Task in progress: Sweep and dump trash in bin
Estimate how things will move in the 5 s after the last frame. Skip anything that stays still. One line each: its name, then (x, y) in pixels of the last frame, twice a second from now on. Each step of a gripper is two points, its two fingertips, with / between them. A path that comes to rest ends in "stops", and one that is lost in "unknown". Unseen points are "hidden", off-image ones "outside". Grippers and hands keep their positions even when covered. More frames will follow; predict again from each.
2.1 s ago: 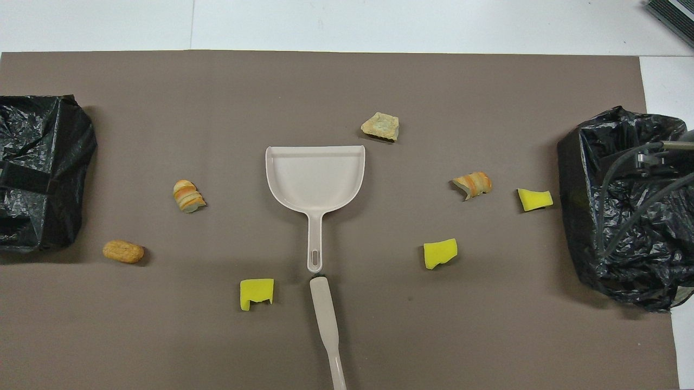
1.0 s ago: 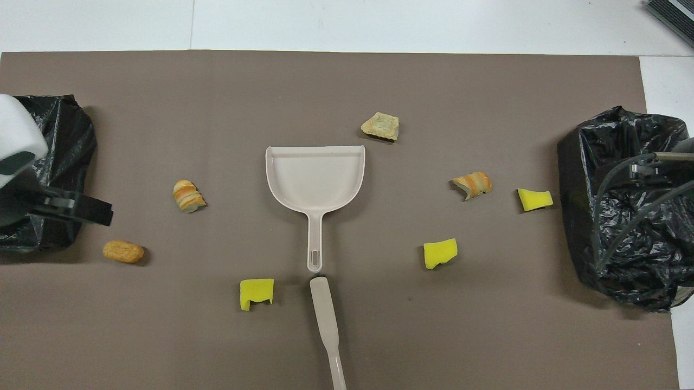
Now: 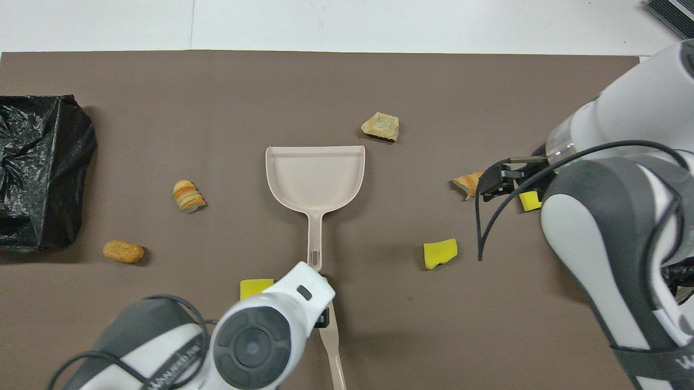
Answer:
beige dustpan: (316, 187) (316, 187) (316, 187) (315, 188) (315, 188) (324, 188) (332, 182) (350, 185) (371, 194) (366, 227) (353, 235)
beige hand brush: (327, 331) (327, 331) hidden hidden (266, 321) (212, 290) (173, 278) (134, 288) (100, 301) (155, 303) (190, 286)
brown oval bread roll: (124, 251) (124, 251) (124, 251) (124, 251) (124, 251) hidden hidden hidden (128, 251) (164, 246) (190, 237)
notched yellow sponge piece: (256, 292) (256, 292) (256, 292) (251, 291) (242, 288) hidden (180, 264) (180, 264) (182, 264) (189, 264) (211, 257)
robot's left gripper: (337, 339)/(292, 342) (361, 365)/(319, 367) (348, 372)/(330, 373) (306, 386)/(294, 385) (278, 365)/(266, 365) (217, 319)/(204, 320) (166, 309)/(152, 312) (91, 316)/(76, 322) (121, 327)/(107, 333) (196, 321)/(185, 328) (232, 287)/(222, 294)
robot's right gripper: (489, 200)/(441, 197) (406, 216)/(361, 205) (346, 239)/(306, 222) (331, 243)/(299, 230) (337, 241)/(311, 234) (326, 244)/(312, 241) (353, 227)/(338, 228) (406, 213)/(395, 223) (437, 199)/(436, 213) (421, 217)/(421, 232) (409, 228)/(409, 242)

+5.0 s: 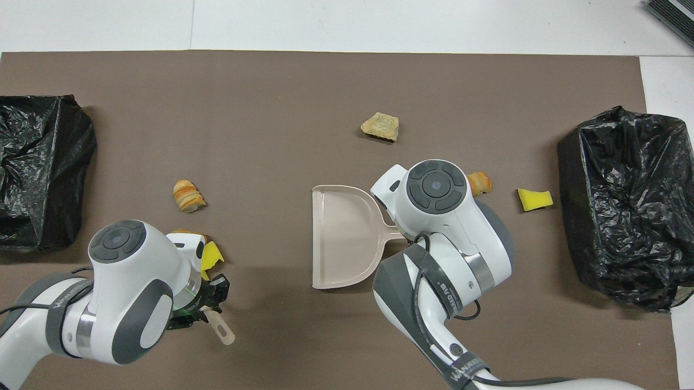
beige dustpan: (354, 235) (350, 236) (348, 235) (345, 236) (338, 238) (330, 240) (331, 238) (355, 226) (382, 206) (407, 193) (448, 194)
beige hand brush: (189, 287) (205, 270) (155, 228) (151, 219) (197, 241) (258, 271) (296, 278) (275, 308) (302, 335) (320, 355) (322, 356)
striped croissant piece: (189, 196) (190, 196) (190, 196) (193, 198) (230, 209) (283, 224) (312, 222) (336, 209) (362, 191) (386, 180) (422, 181)
brown oval bread roll: (189, 238) (218, 212) (223, 208) (224, 208) (257, 212) (308, 217) (331, 207) (356, 193) (383, 172) (406, 159) (444, 158)
notched yellow sponge piece: (209, 258) (235, 238) (240, 235) (240, 235) (262, 240) (298, 247) (334, 247) (360, 233) (387, 214) (412, 202) (454, 201)
robot's left gripper: (231, 288)/(220, 295) (223, 294)/(211, 298) (159, 259)/(145, 260) (147, 243)/(134, 241) (199, 272)/(186, 272) (268, 300)/(255, 301) (305, 307)/(293, 307) (284, 344)/(270, 345) (313, 381)/(300, 384) outside outside
robot's right gripper: (409, 228)/(409, 242) (410, 229)/(409, 243) (409, 228)/(409, 243) (409, 229)/(409, 244) (394, 240)/(392, 254) (387, 245)/(385, 259) (391, 243)/(388, 257) (417, 225)/(415, 239) (452, 198)/(450, 212) (471, 188)/(471, 202) (522, 183)/(522, 198)

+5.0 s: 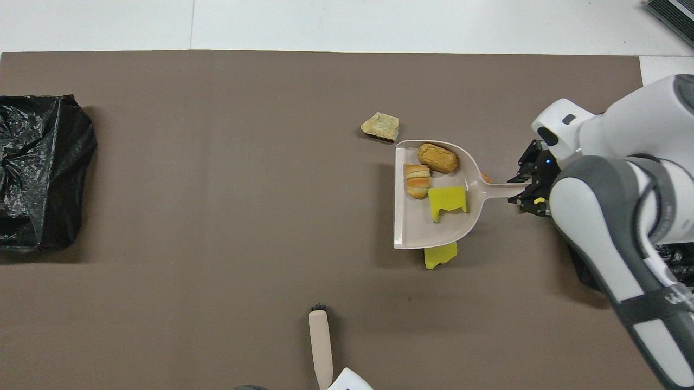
beige dustpan: (442, 194) (542, 192) (601, 192) (660, 193) (685, 210) (685, 203) (677, 199) (594, 201) (452, 203) (386, 196) (323, 190)
striped croissant piece: (416, 181) (513, 177) (573, 178) (632, 179) (635, 206) (611, 213) (608, 213) (608, 213) hidden hidden (608, 213)
brown oval bread roll: (438, 158) (536, 154) (598, 154) (659, 155) (652, 176) (626, 178) (623, 179) (623, 179) hidden (623, 179) (623, 179)
notched yellow sponge piece: (448, 202) (545, 199) (607, 202) (667, 205) (657, 235) (623, 248) (619, 249) (619, 249) hidden hidden (619, 249)
robot's left gripper: outside (346, 385)/(307, 389) (289, 301)/(244, 303) (181, 236)/(133, 230) (108, 194)/(48, 190) (74, 182)/(6, 177) (72, 194)/(4, 189) (60, 193)/outside (59, 193)/outside (54, 194)/outside (54, 194)/outside
robot's right gripper: (517, 183)/(517, 199) (625, 185)/(626, 201) outside outside outside outside outside (592, 204)/(589, 222) (464, 217)/(455, 231) (372, 223)/(358, 229) (334, 235)/(319, 237)

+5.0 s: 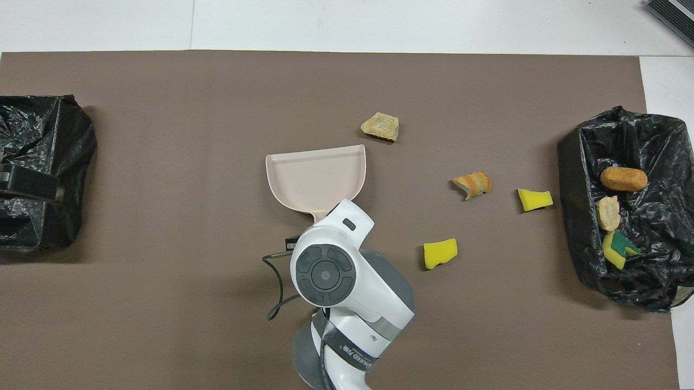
beige hand brush: hidden hidden (323, 353) (323, 353) (323, 353) (323, 353) (324, 353) (332, 352) (374, 340) (417, 323) (476, 291)
robot's left gripper: (54, 194)/outside (54, 194)/outside (54, 194)/outside (54, 194)/outside (55, 195)/outside (56, 195)/outside (175, 189)/(118, 186) (313, 208)/(269, 207) (326, 216)/(287, 215) (320, 229)/(300, 228) (323, 222)/(294, 221)
robot's right gripper: (332, 235)/(317, 236) (329, 230)/(311, 230) (379, 207)/(334, 211) (358, 272)/(311, 278) (353, 346)/(306, 349) (348, 389)/outside outside outside (379, 385)/(367, 385) (456, 350)/(443, 351) (523, 298)/(510, 299)

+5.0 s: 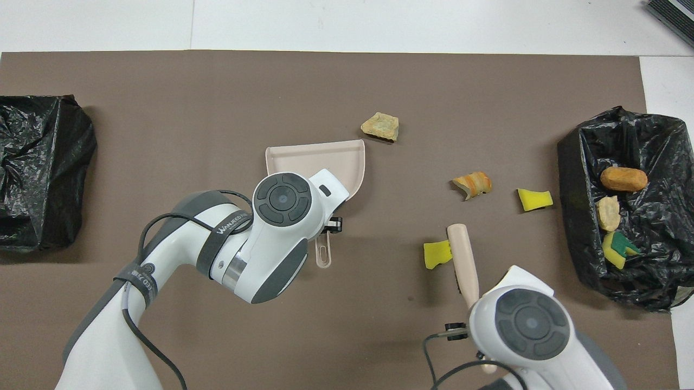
beige dustpan: (317, 184) (318, 184) (324, 184) (321, 184) (305, 191) (295, 198) (302, 207) (307, 212) stops
beige hand brush: (472, 294) (534, 246) (557, 219) (557, 218) (477, 225) (425, 233) (379, 242) (366, 239) (404, 235) (460, 236) (491, 238)
small yellow sponge wedge: (535, 199) (535, 199) (535, 199) (535, 199) (470, 206) (414, 217) (361, 228) (348, 237) (381, 234) (418, 222) (437, 216)
striped croissant piece: (472, 185) (472, 185) (472, 185) (472, 185) (435, 185) (392, 186) (353, 182) (336, 180) stops
robot's left gripper: (323, 222)/(294, 221) (332, 232)/(304, 230) (326, 236)/(311, 235) (310, 241)/(297, 236) (265, 231)/(255, 222) (240, 229)/(234, 217) (244, 232)/(239, 218) (247, 232)/(244, 218) stops
robot's right gripper: (519, 301)/(506, 302) (572, 260)/(559, 262) (576, 245)/(564, 248) (538, 247)/(526, 249) (476, 254)/(465, 256) (437, 264)/(426, 265) (392, 274)/(382, 276) (364, 278)/(353, 281) (433, 253)/(422, 256) (489, 258)/(478, 261) (514, 294)/(502, 295)

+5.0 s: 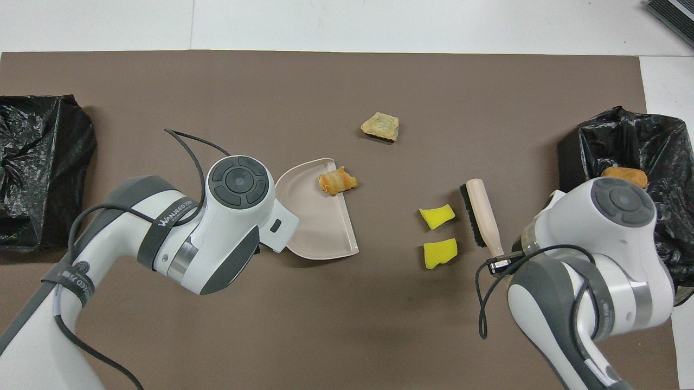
beige dustpan: (309, 212) (327, 227) (335, 238) (337, 241) (328, 234) (311, 214) (303, 204) (299, 201) (300, 203) (304, 206) (309, 209)
beige hand brush: (491, 238) (477, 279) (457, 270) (424, 258) (387, 255) (408, 235) (421, 194) (424, 146) (405, 154) (386, 184) (384, 199)
yellow sponge piece: (440, 253) (440, 253) (432, 250) (406, 244) (348, 244) (318, 233) (312, 222) (308, 219) (309, 221) (312, 227) (318, 236)
small yellow sponge wedge: (437, 216) (437, 216) (435, 214) (414, 208) (353, 212) (320, 203) (310, 191) (307, 188) (307, 190) (309, 196) (311, 208)
striped croissant piece: (338, 181) (357, 197) (367, 209) (370, 212) (329, 209) (295, 201) (284, 192) (281, 189) (283, 192) (286, 194) (292, 198)
pale flat bread chunk: (381, 127) (381, 127) (381, 127) (381, 127) (381, 127) (381, 127) (381, 127) (379, 127) (362, 142) (336, 174) (332, 200)
robot's left gripper: (253, 234)/(250, 220) (267, 244)/(266, 230) (276, 255)/(275, 241) (274, 254)/(273, 240) (268, 252)/(265, 238) (259, 245)/(252, 233) stops
robot's right gripper: (514, 298)/(502, 299) (481, 312)/(469, 312) (451, 295)/(439, 293) (396, 292)/(385, 290) (377, 302)/(366, 304) (428, 265)/(417, 268) (450, 205)/(439, 209) (443, 166)/(433, 171) (423, 173)/(415, 180) (408, 206)/(402, 216) (411, 211)/(408, 221)

